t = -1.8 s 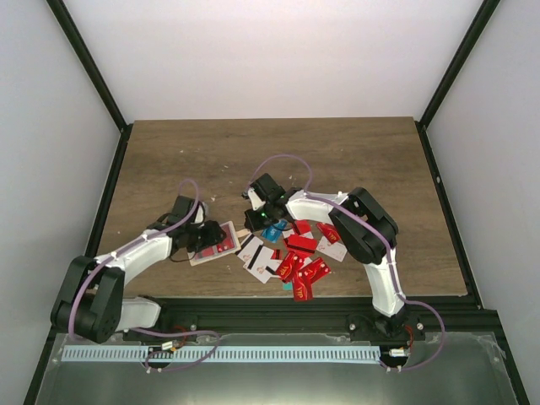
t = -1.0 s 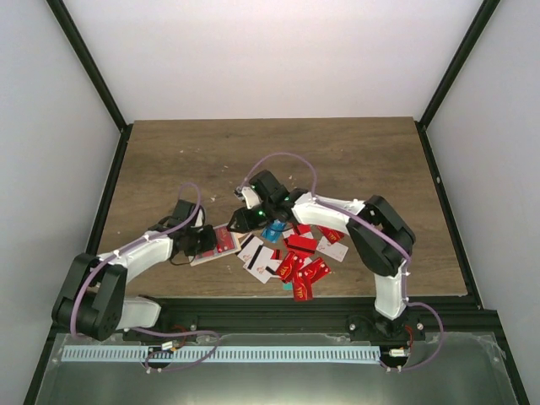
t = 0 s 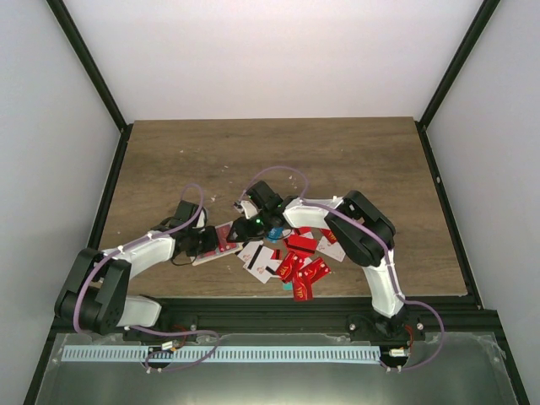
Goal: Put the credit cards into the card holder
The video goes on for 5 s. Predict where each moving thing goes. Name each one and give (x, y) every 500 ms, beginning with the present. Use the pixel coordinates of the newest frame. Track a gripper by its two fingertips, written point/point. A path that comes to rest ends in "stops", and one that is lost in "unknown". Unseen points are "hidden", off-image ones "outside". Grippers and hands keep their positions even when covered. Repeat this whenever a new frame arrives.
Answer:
robot's left gripper: (218, 242)/(218, 242) (218, 242)/(218, 242) (218, 242)/(218, 242) (218, 242)/(218, 242) (211, 235)/(212, 234) (196, 226)/(200, 225) (199, 225)/(204, 223) (231, 230)/(236, 230) (272, 249)/(277, 251) (273, 248)/(278, 249) (264, 244)/(269, 245)
robot's right gripper: (227, 241)/(237, 241) (227, 241)/(236, 241) (228, 241)/(234, 240) (223, 242)/(228, 242) (213, 243)/(218, 242) (196, 250)/(203, 248) (205, 240)/(213, 238) (254, 235)/(269, 232) (287, 252)/(309, 251) (297, 288)/(328, 283) (294, 302)/(325, 295)

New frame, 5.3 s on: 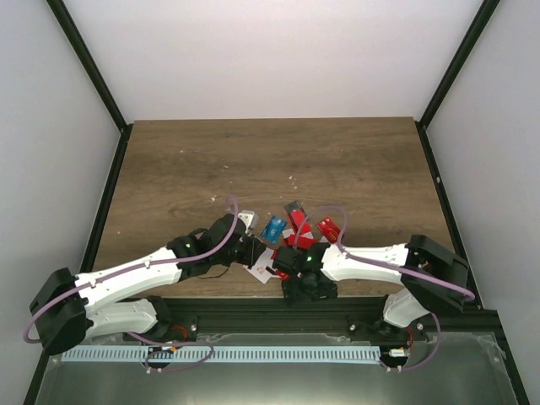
red VIP card: hidden (302, 287) hidden hidden hidden hidden hidden (272, 237) (269, 236) (265, 233) (244, 227)
robot's left gripper: (260, 246)/(265, 247) (255, 246)/(260, 247) (252, 247)/(257, 248) (248, 247)/(254, 249) (248, 248)/(253, 249) (248, 247)/(253, 248) (254, 249)/(263, 250) (262, 244)/(267, 245) (261, 241)/(265, 241) (266, 241)/(266, 241) (236, 228)/(236, 228)
robot's right gripper: (290, 302)/(321, 296) (289, 299)/(315, 296) (286, 303)/(312, 300) (290, 301)/(314, 300) (295, 301)/(312, 300) (293, 291)/(309, 290) (284, 276)/(301, 275) (265, 258)/(281, 257) (261, 257)/(277, 255) (260, 256)/(276, 255) (259, 241)/(285, 240)

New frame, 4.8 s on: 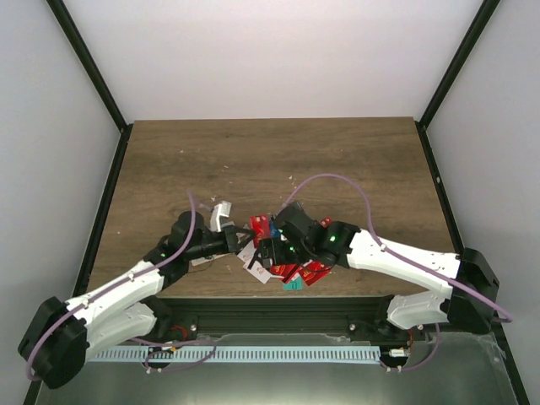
red VIP card: (260, 228) (221, 227) (208, 231) (208, 231) (205, 234) stops
robot's left gripper: (255, 234)/(255, 234) (217, 230)/(217, 229) (206, 233)/(206, 233) (206, 233)/(206, 233) (203, 236)/(203, 236) (206, 238)/(206, 238) stops
robot's right gripper: (255, 255)/(281, 252) (258, 230)/(279, 228) (242, 227)/(254, 223) (241, 226)/(245, 224) (242, 225)/(243, 225) (241, 226)/(242, 225) (241, 226)/(241, 226) (240, 227)/(240, 227) (240, 231)/(240, 231) stops

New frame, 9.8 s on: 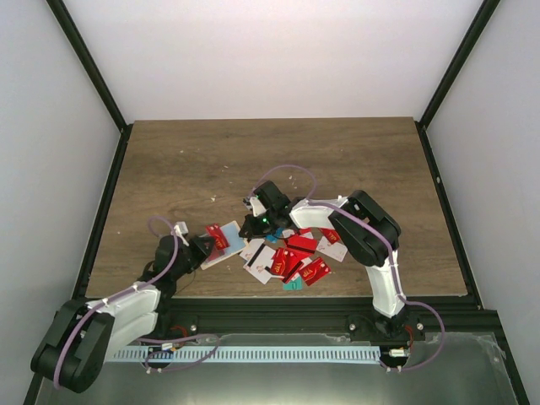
beige card holder: (219, 245) (219, 245) (219, 245) (219, 245) (219, 245) (221, 244) (230, 234) stops
red VIP card: (217, 237) (218, 240) (219, 242) (219, 244) (223, 242) (231, 238) (241, 229) stops
white card with black stripe: (251, 247) (251, 247) (251, 247) (251, 247) (251, 247) (252, 246) (260, 240) stops
robot's left gripper: (214, 238)/(214, 238) (217, 241)/(217, 241) (218, 246)/(218, 245) (217, 249)/(217, 249) (221, 247)/(221, 247) (228, 243)/(228, 243) (237, 232)/(237, 232) (229, 238)/(245, 232) (202, 251)/(225, 239) (209, 243)/(229, 233) (214, 243)/(233, 233)
robot's right gripper: (240, 236)/(240, 236) (240, 236)/(241, 236) (240, 236)/(241, 236) (241, 236)/(241, 236) (241, 236)/(241, 236) (241, 236)/(241, 236) (249, 228)/(250, 228) stops

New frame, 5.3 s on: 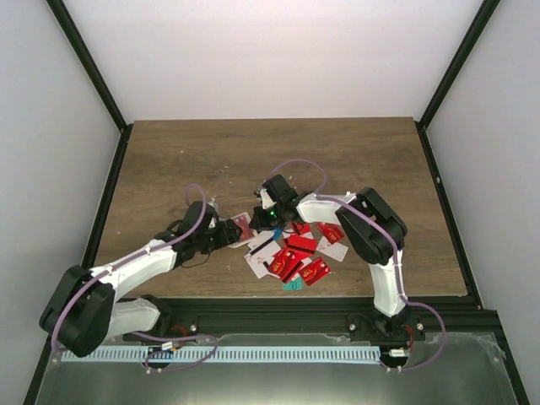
beige card holder: (235, 230) (240, 229) (244, 228) (249, 224) (256, 220) stops
white card with black stripe: (260, 240) (260, 239) (261, 238) (267, 234) (273, 232) stops
robot's left gripper: (223, 238)/(242, 230) (235, 230)/(255, 224) (238, 228)/(250, 226) (239, 228)/(248, 227) (245, 223)/(252, 223) stops
robot's right gripper: (251, 227)/(251, 227) (251, 227)/(252, 227) (253, 226)/(255, 226) (256, 224)/(260, 224) (265, 220)/(267, 220) (277, 214)/(283, 214) (280, 216)/(291, 216) (281, 216)/(286, 216) (282, 214)/(283, 214) (282, 215)/(282, 215) (279, 215)/(279, 215)

